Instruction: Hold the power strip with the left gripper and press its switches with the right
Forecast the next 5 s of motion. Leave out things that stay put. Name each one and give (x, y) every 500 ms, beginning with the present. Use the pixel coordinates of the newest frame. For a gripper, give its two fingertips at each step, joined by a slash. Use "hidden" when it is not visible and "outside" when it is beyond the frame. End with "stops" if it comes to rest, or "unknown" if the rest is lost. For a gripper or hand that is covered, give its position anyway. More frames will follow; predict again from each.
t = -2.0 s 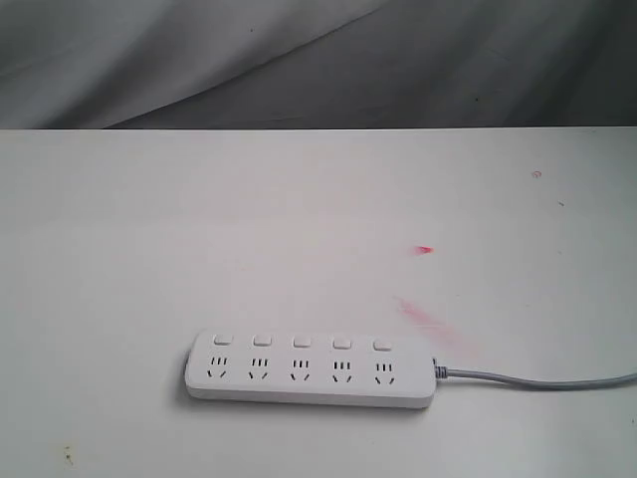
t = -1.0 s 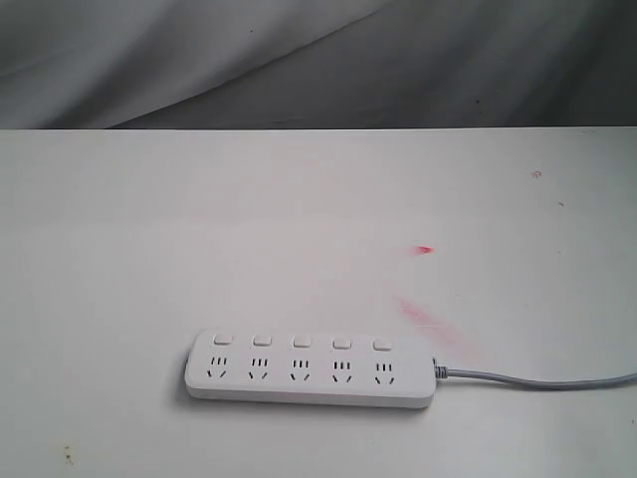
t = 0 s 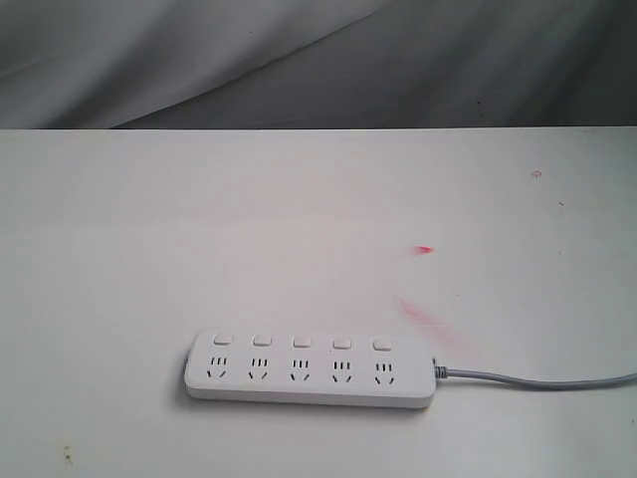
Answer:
robot's left gripper: outside outside outside outside (29, 386)/(44, 465) (35, 354)/outside (64, 330)/(98, 414) (95, 272)/(125, 358) (139, 313)/(172, 403) (134, 297)/(171, 375) (149, 329)/(159, 408)

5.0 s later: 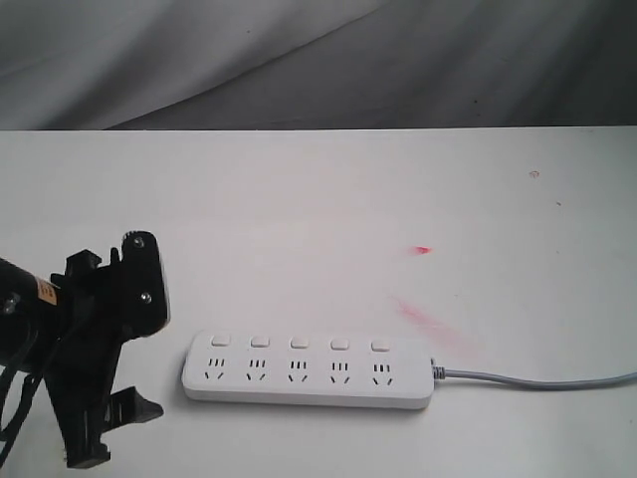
robot's left gripper: (149, 329)/(159, 408) (144, 289)/(145, 372) (170, 313)/(157, 396) (184, 301)/(164, 386) (195, 317)/(178, 406) (212, 310)/(196, 395) (215, 326)/(200, 406) (218, 342)/(203, 414) stops

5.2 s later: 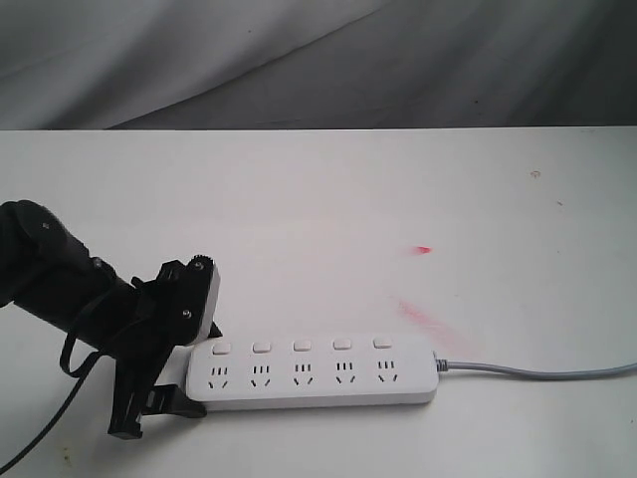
robot's right gripper: outside outside outside outside (427, 212)/(427, 212) (268, 312)/(268, 312) (224, 337)/(224, 337) (204, 336)/(204, 336) (198, 328)/(198, 328) (206, 331)/(206, 331) (208, 332)/(208, 332)

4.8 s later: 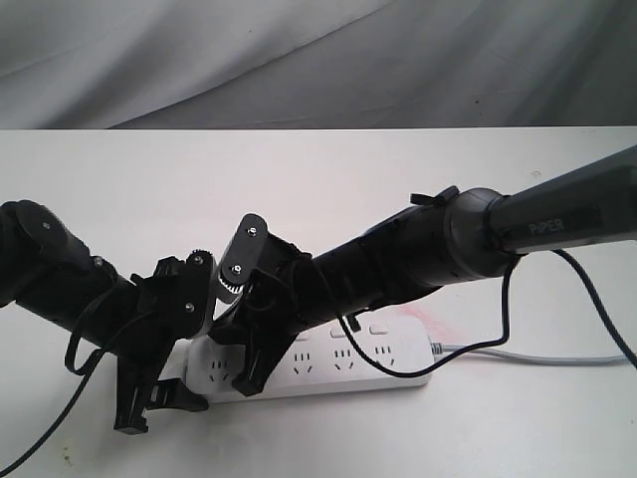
white power strip: (311, 361) (311, 361) (311, 361) (309, 360) (305, 356) (301, 351) stops
robot's right gripper: (209, 334)/(209, 334) (209, 333)/(209, 333) (215, 348)/(215, 348) (222, 346)/(222, 346) (208, 338)/(208, 338) (204, 337)/(204, 337) (221, 349)/(221, 349) (216, 350)/(216, 350) (198, 344)/(198, 344) (207, 350)/(207, 350) (189, 342)/(189, 342)

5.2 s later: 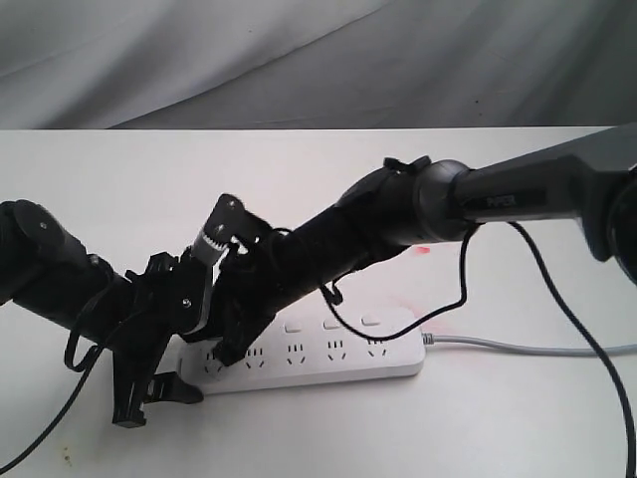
robot's right gripper: (178, 336)/(178, 336) (197, 305)/(197, 305) (196, 328)/(196, 328) (199, 329)/(199, 329) (214, 327)/(214, 327) (211, 342)/(211, 342) (215, 345)/(215, 345) (213, 342)/(213, 342) (217, 325)/(217, 325) (235, 262)/(235, 262) (242, 310)/(242, 310)

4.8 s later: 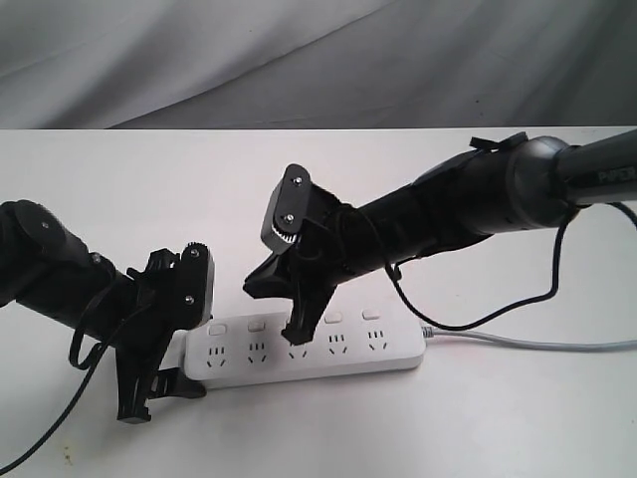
robot's right gripper: (246, 285)/(246, 285) (245, 316)/(245, 316) (249, 321)/(249, 321) (243, 334)/(243, 334) (236, 342)/(236, 342) (250, 319)/(250, 319) (253, 322)/(253, 322) (250, 329)/(250, 329) (245, 335)/(245, 335) (251, 287)/(251, 287) (280, 310)/(280, 310)

